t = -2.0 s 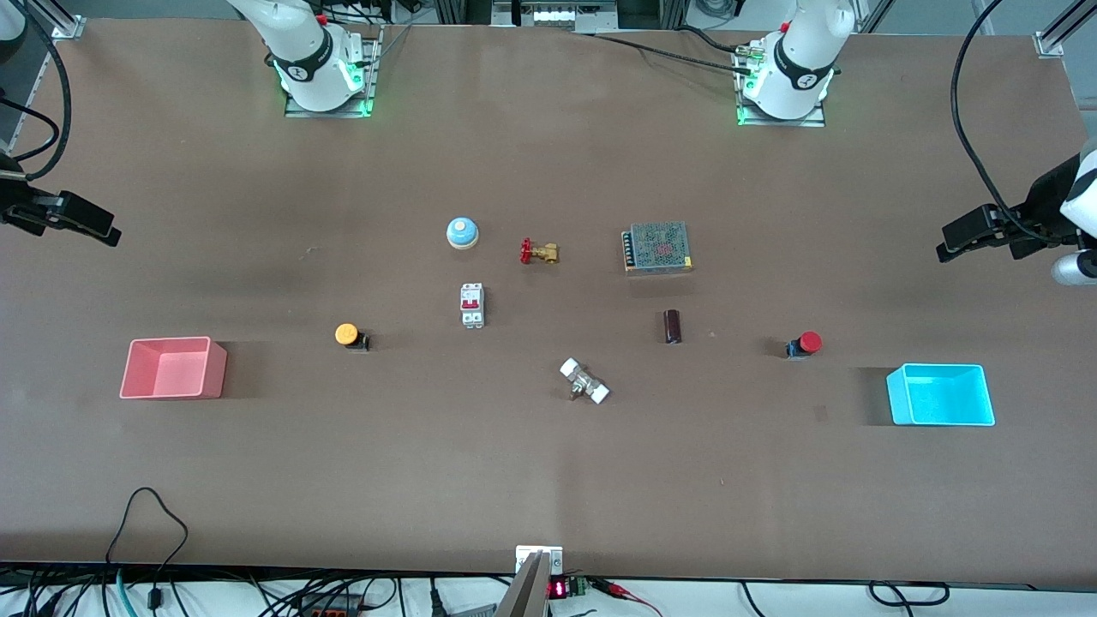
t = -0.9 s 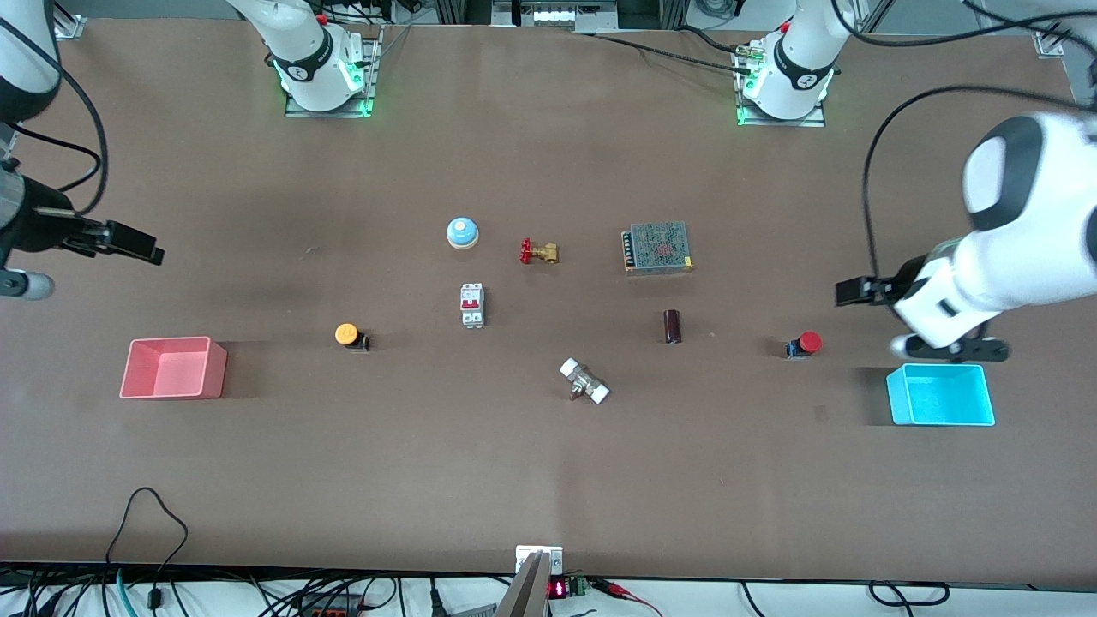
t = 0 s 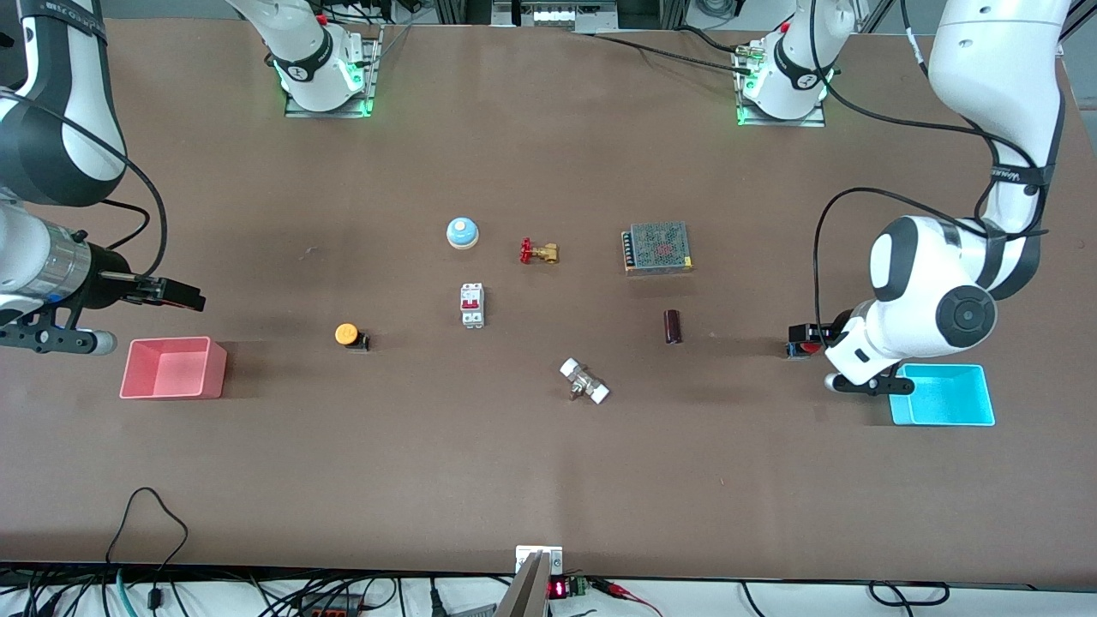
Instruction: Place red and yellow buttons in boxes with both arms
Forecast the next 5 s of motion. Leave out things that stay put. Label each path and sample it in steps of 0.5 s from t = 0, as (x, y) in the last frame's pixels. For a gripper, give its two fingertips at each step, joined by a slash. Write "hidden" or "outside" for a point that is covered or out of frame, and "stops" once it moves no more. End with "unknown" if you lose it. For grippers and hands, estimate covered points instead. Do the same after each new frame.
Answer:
red button: (804, 344) (804, 344) (804, 344) (804, 344) (809, 348) (864, 354) (951, 364) (965, 380) (956, 390) (949, 394) (945, 397)
robot's left gripper: (794, 337)/(842, 339) (785, 343)/(831, 346) (781, 338)/(825, 340) (783, 339)/(816, 341) (789, 340)/(808, 341) (835, 356)/(855, 356) (942, 351)/(964, 349) (959, 382)/(980, 382) (936, 380)/(956, 380) (931, 386)/(950, 386) (923, 389)/(942, 389)
robot's right gripper: (143, 298)/(199, 304) (171, 300)/(225, 307) (229, 307)/(279, 313) (250, 320)/(300, 323) (270, 332)/(319, 334) (306, 334)/(353, 332) (311, 335)/(357, 332) (320, 344)/(366, 340) (324, 344)/(370, 340) (332, 342)/(367, 339) (341, 340)/(361, 338)

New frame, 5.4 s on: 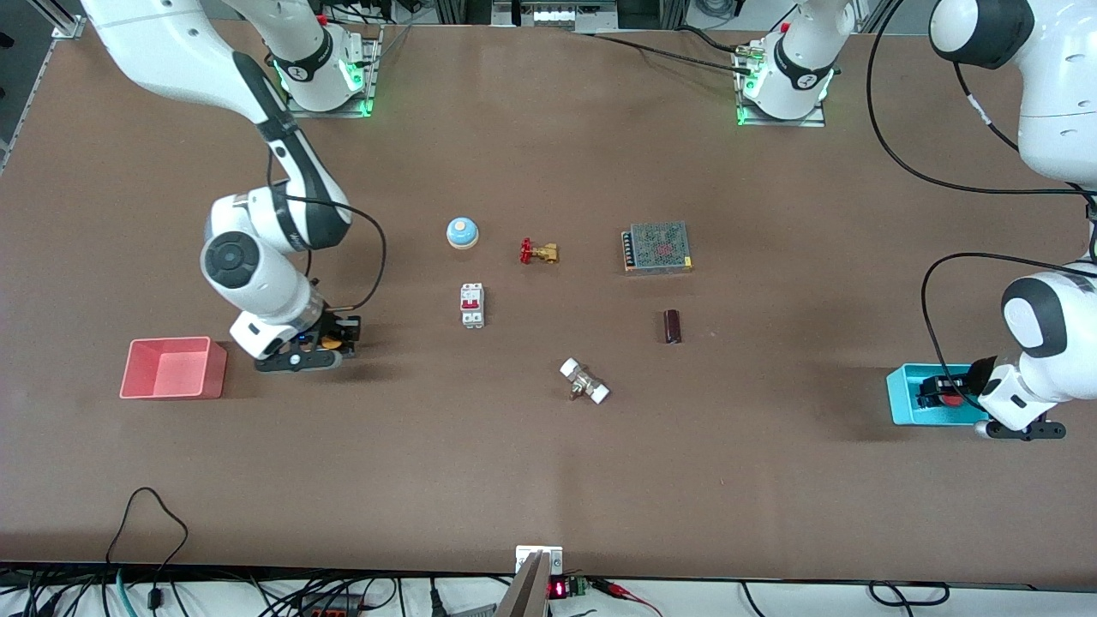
yellow button: (334, 341) (171, 338) (97, 356) (131, 374) (148, 369) (165, 365) (178, 362) (178, 362) (168, 362) stops
robot's left gripper: (923, 391)/(947, 391) (930, 396)/(977, 396) (925, 371)/(983, 378) (906, 301)/(969, 300) (946, 275)/(1013, 270) (944, 261)/(1011, 257) (944, 261)/(1012, 257) (953, 260)/(1021, 255) stops
robot's right gripper: (327, 345)/(347, 343) (156, 337)/(181, 332) (95, 362)/(121, 357) (125, 378)/(150, 374) (162, 373)/(183, 369) (171, 366)/(191, 362) (175, 362)/(195, 359) (172, 362)/(198, 358) (158, 363)/(203, 356) stops

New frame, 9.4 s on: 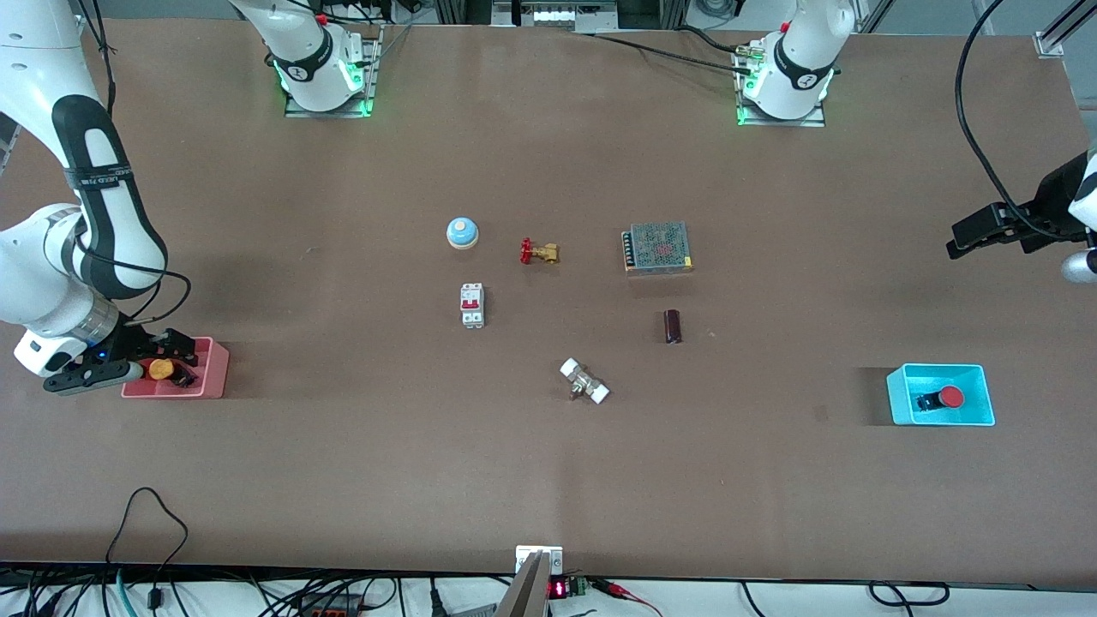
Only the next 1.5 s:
robot's right gripper: (147, 373)/(194, 363) (107, 362)/(158, 351) (30, 300)/(94, 294) (52, 300)/(118, 296)

